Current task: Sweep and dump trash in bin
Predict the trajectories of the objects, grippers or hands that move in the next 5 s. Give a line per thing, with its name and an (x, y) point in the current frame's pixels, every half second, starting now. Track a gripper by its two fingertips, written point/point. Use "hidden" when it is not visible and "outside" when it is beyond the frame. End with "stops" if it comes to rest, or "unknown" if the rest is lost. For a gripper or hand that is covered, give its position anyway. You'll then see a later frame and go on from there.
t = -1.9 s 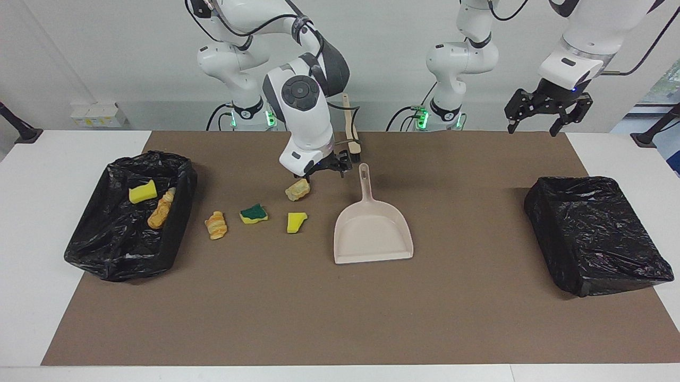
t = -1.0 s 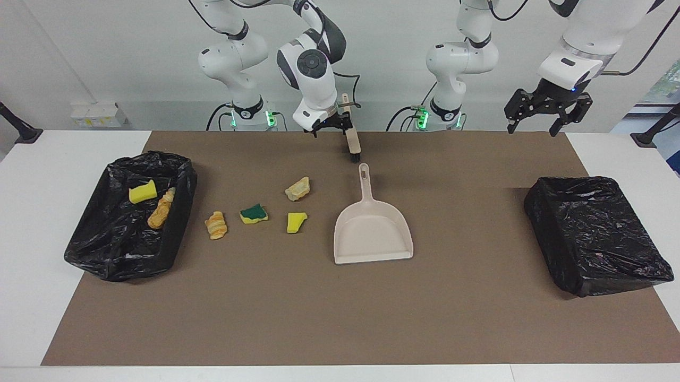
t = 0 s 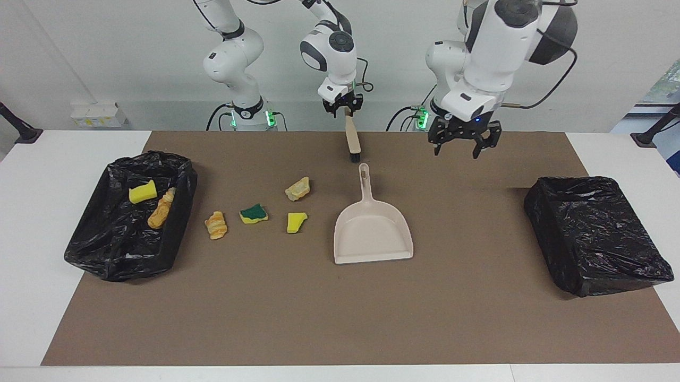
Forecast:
beige hand brush: (352, 131) (352, 133) (339, 141) (309, 149) (259, 175) (220, 200) (209, 214) (234, 211) (263, 204) (290, 195) (319, 186)
beige dustpan: (372, 226) (372, 226) (372, 226) (374, 225) (372, 223) (373, 222) (372, 221) (369, 217) (366, 199) (361, 197) (358, 195)
orange croissant piece: (216, 225) (216, 225) (216, 225) (216, 225) (216, 225) (216, 225) (220, 224) (243, 220) (272, 212) (299, 205) (330, 194)
green and yellow sponge piece: (253, 214) (253, 214) (253, 214) (253, 214) (253, 214) (253, 214) (254, 214) (262, 214) (290, 210) (317, 199) (345, 190)
yellow sponge piece: (296, 222) (296, 222) (296, 222) (296, 222) (296, 222) (296, 222) (296, 222) (297, 222) (305, 223) (315, 223) (324, 223)
pale bread piece: (297, 189) (297, 189) (297, 189) (297, 189) (297, 189) (297, 189) (297, 189) (297, 189) (299, 188) (310, 181) (322, 176)
robot's left gripper: (436, 155)/(471, 157) (372, 178)/(401, 176) (354, 190)/(382, 187) (364, 191)/(373, 191) (368, 188)/(377, 188) (369, 184)/(388, 185) (376, 185)/(385, 186) (393, 181)/(401, 185) (401, 169)/(406, 174) (398, 173)/(401, 180) (396, 178)/(399, 184)
robot's right gripper: (335, 117)/(352, 115) (339, 115)/(349, 114) (336, 121)/(343, 121) (310, 127)/(318, 127) (260, 150)/(268, 151) (210, 174)/(219, 175) (204, 185)/(212, 186) (233, 182)/(241, 183) (265, 177)/(272, 178) (284, 171)/(291, 172) (317, 161)/(324, 160)

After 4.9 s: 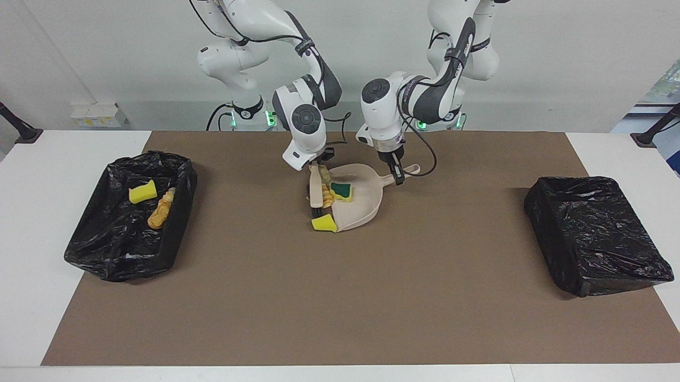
beige hand brush: (316, 187) (330, 184) (295, 185) (303, 177) (313, 170) (313, 177) (303, 194) (306, 208) (322, 200) (309, 194) (277, 195)
orange croissant piece: (325, 195) (348, 189) (347, 190) (347, 190) (348, 190) (352, 198) (355, 203) (358, 201) (359, 197) (358, 192) (361, 192)
green and yellow sponge piece: (340, 191) (366, 188) (367, 188) (367, 188) (367, 188) (369, 193) (371, 196) (372, 195) (374, 193) (375, 189) (379, 189)
yellow sponge piece: (324, 223) (324, 223) (324, 223) (324, 223) (324, 223) (324, 223) (324, 223) (334, 220) (350, 214) (354, 209) (358, 208)
pale bread piece: (322, 176) (321, 175) (318, 183) (324, 183) (330, 182) (336, 186) (340, 188) (342, 187) (343, 184) stops
robot's right gripper: (311, 163)/(318, 163) (318, 161)/(324, 158) (285, 157)/(293, 155) (279, 157)/(287, 157) (310, 143)/(317, 142) (314, 145)/(322, 143) (289, 166)/(297, 165) (286, 188)/(294, 186) (316, 174)/(322, 169) (298, 170)/(304, 165) (260, 172)/(267, 167)

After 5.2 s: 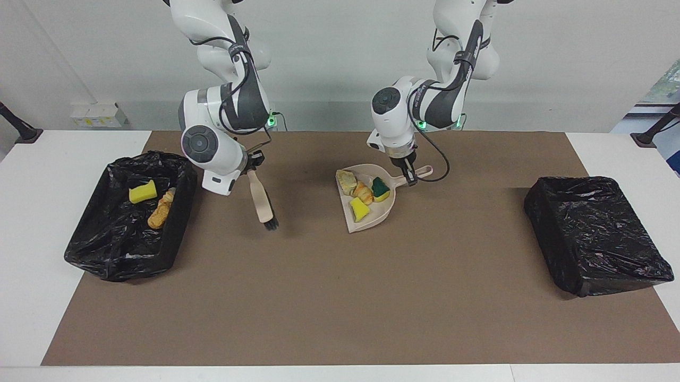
beige hand brush: (260, 197) (268, 193) (311, 170) (341, 150) (353, 152) (353, 154) (352, 151) stops
beige dustpan: (369, 195) (408, 192) (480, 199) (546, 206) (613, 204) (638, 202) (645, 196) (634, 188) (533, 206) (457, 222) (403, 228)
orange croissant piece: (362, 193) (400, 191) (469, 198) (534, 204) (599, 202) (608, 204) (580, 206) (560, 208) stops
green and yellow sponge piece: (380, 190) (419, 189) (489, 193) (552, 199) (622, 198) (639, 201) (614, 210) (596, 218) stops
yellow sponge piece: (359, 209) (394, 208) (470, 216) (538, 222) (597, 221) (609, 225) (601, 235) (595, 242) stops
pale bread piece: (346, 181) (383, 176) (446, 184) (507, 192) (562, 193) (575, 201) (577, 209) (579, 215) stops
robot's left gripper: (408, 178)/(411, 185) (454, 179)/(457, 187) (527, 178)/(533, 185) (597, 182)/(607, 189) outside outside outside outside (585, 168)/(594, 176) (482, 176)/(492, 180) (406, 182)/(416, 184)
robot's right gripper: (247, 172)/(254, 168) (259, 164)/(267, 162) (302, 142)/(310, 140) (336, 124)/(343, 123) (346, 133)/(353, 132) (344, 132)/(357, 131) (329, 146)/(355, 144) (274, 165)/(304, 163) (214, 177)/(246, 177) (168, 166)/(201, 170) (153, 144)/(186, 148)

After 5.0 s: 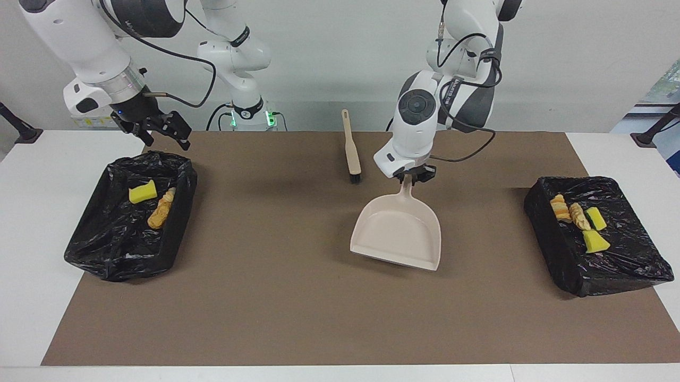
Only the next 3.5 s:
beige dustpan: (398, 228) (362, 241) (349, 248) stops
robot's left gripper: (401, 183)/(411, 184) (365, 197)/(375, 199) (353, 205)/(366, 207) (367, 181)/(398, 183) (443, 176)/(475, 174) (475, 181)/(507, 182) (517, 164)/(553, 166) (535, 134)/(574, 137)

